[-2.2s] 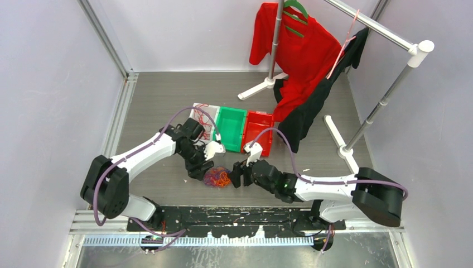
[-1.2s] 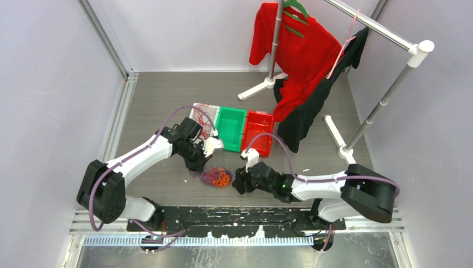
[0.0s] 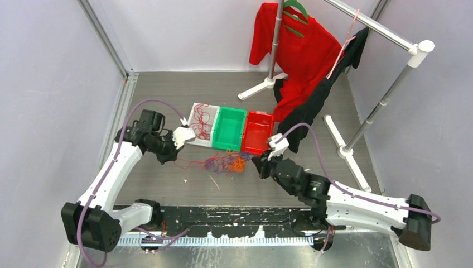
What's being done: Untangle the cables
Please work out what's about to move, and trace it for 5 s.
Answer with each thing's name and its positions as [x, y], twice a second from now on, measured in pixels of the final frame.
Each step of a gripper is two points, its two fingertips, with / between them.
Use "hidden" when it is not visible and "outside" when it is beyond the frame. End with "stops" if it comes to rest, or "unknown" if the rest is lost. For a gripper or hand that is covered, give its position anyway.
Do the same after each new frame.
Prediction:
tangled cable bundle: [225, 163] [266, 151] [261, 156] [218, 169] [201, 173] [199, 172] stops
purple cable: [229, 161] [271, 146] [263, 152] [219, 165] [202, 168] [199, 167] [198, 167] [198, 166] [199, 165] stops
orange cable: [236, 164] [269, 152] [258, 155] [218, 168] [201, 172] [198, 171] stops
robot's left gripper: [176, 158]/[176, 159] [161, 169]/[161, 169] [170, 144]/[176, 160] [195, 142]/[199, 159] [196, 154]/[198, 166] [196, 155]/[197, 159] stops
robot's right gripper: [253, 157]/[253, 157] [278, 143]/[278, 143] [266, 146]/[266, 146] [216, 158]/[216, 158] [202, 157]/[202, 157] [200, 157]/[200, 157] [214, 151]/[218, 150] [215, 154]/[226, 149] [209, 157]/[219, 150] [207, 153]/[217, 147] [198, 145]/[210, 140]

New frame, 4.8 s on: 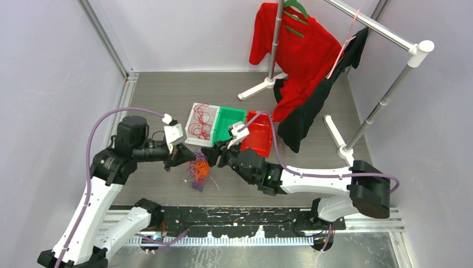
tangled cable bundle: [199, 170] [195, 170] [199, 177] [200, 194] [193, 201] [194, 191] stops
purple cable: [198, 164] [196, 160] [196, 167] [194, 180] [188, 175] [186, 151] [190, 111] [182, 110] [194, 145] [196, 143] [232, 134]
orange cable: [200, 169] [195, 168] [197, 178] [199, 199] [194, 204] [194, 192] [191, 190] [189, 194] stops
robot's left gripper: [196, 156]/[196, 157] [197, 157]/[198, 157] [194, 151]/[194, 151] [187, 167]/[187, 168] [187, 152]/[187, 153] [187, 132]/[187, 133] [175, 103]/[176, 104] [171, 97]/[172, 98] [189, 129]/[189, 130] [191, 137]/[192, 138] [186, 138]/[194, 164]
robot's right gripper: [202, 148]/[214, 143] [189, 143]/[200, 138] [216, 134]/[221, 133] [261, 125]/[265, 126] [217, 162]/[228, 153] [187, 174]/[198, 162] [193, 177]/[203, 167] [214, 158]/[226, 150] [208, 149]/[222, 130] [194, 137]/[196, 134] [241, 115]/[241, 115]

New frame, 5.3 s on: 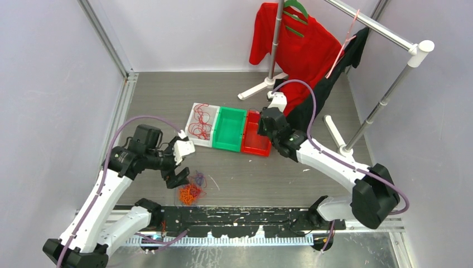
tangled cable bundle: [191, 189] [191, 189] [191, 189] [192, 187] [194, 181] [198, 170] [198, 170] [202, 168] [213, 167] [223, 168] [223, 172]
orange cable: [189, 194] [189, 194] [189, 194] [190, 191] [193, 182] [198, 164] [198, 163] [202, 162] [210, 161] [221, 161] [220, 166]
robot's left gripper: [184, 161]/[190, 181] [181, 163]/[186, 185] [180, 168]/[184, 188] [180, 178]/[181, 194] [188, 173]/[189, 173] [193, 158]/[194, 158] [194, 162]/[195, 162] [194, 162]/[195, 163] [186, 163]/[186, 164] [176, 175]/[176, 175] [183, 153]/[190, 177]
robot's right gripper: [260, 122]/[260, 122] [255, 126]/[262, 126] [245, 136]/[255, 135] [229, 158]/[241, 153] [214, 169]/[227, 162] [205, 168]/[219, 160] [197, 165]/[211, 158] [210, 154]/[213, 153] [233, 149]/[236, 149] [243, 147]/[243, 147] [219, 152]/[219, 152]

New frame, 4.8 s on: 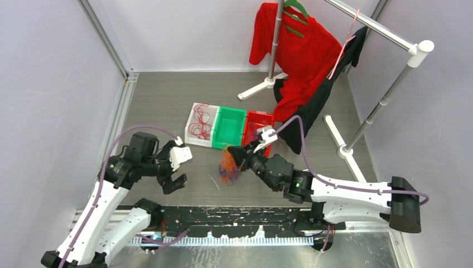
tangled cable bundle: [229, 168] [212, 180] [209, 181] [207, 175] [196, 164] [192, 161] [206, 164] [228, 161] [235, 168] [238, 175] [239, 175]
orange cable: [228, 161] [206, 175] [200, 177] [196, 167] [187, 153] [186, 147] [186, 137] [168, 107] [112, 89] [70, 82] [110, 87]
robot's left gripper: [178, 162]/[185, 185] [193, 151]/[197, 169] [198, 157]/[199, 163] [194, 145]/[194, 146] [187, 132]/[188, 133] [187, 125]/[188, 126] [170, 108]/[170, 109] [112, 48]/[113, 48] outside outside [88, 1]/[90, 2]
robot's right gripper: [229, 147]/[229, 147] [207, 159]/[207, 158] [199, 164]/[200, 163] [205, 156]/[211, 152] [201, 159]/[216, 149] [192, 160]/[202, 154] [220, 164]/[221, 164] [245, 165]/[245, 165] [259, 167]/[259, 167] [265, 172]/[265, 172] [257, 167]/[260, 167]

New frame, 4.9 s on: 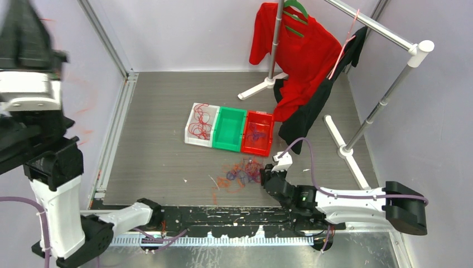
orange cable: [80, 93] [193, 77] [191, 97] [205, 99] [220, 102] [229, 111] [230, 129] [231, 133] stops
robot's left gripper: outside [177, 48]/[178, 49] [198, 56]/[199, 57] [217, 63]/[218, 64] [231, 67]/[232, 68] [229, 76]/[229, 76] [229, 105]/[230, 105] [231, 117]/[231, 118] [227, 118]/[230, 124] [223, 113]/[232, 125] [235, 108]/[239, 115]
robot's right gripper: [261, 170]/[265, 169] [252, 168]/[253, 167] [253, 168]/[254, 168] [255, 167]/[256, 167] [258, 166]/[259, 165] stops

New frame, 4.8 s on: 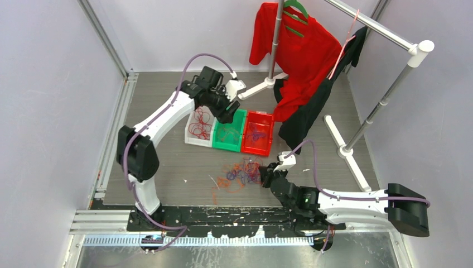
robot's left gripper: [226, 112]/[233, 121] [239, 104]/[244, 111] [237, 101]/[243, 107] [239, 110]/[241, 110] [242, 102]/[242, 102] [237, 95]/[238, 96] [231, 111]/[236, 116] [234, 110]/[236, 113] [235, 109]/[235, 109] [232, 102]/[233, 103] [234, 107]/[240, 114]
robot's right gripper: [260, 167]/[261, 167] [260, 166]/[261, 166] [261, 167]/[262, 167] [261, 167]/[262, 167] [261, 167]/[262, 167] [258, 162]/[265, 162] [251, 155]/[258, 155] [258, 156]/[263, 156] [261, 155]/[264, 156] stops

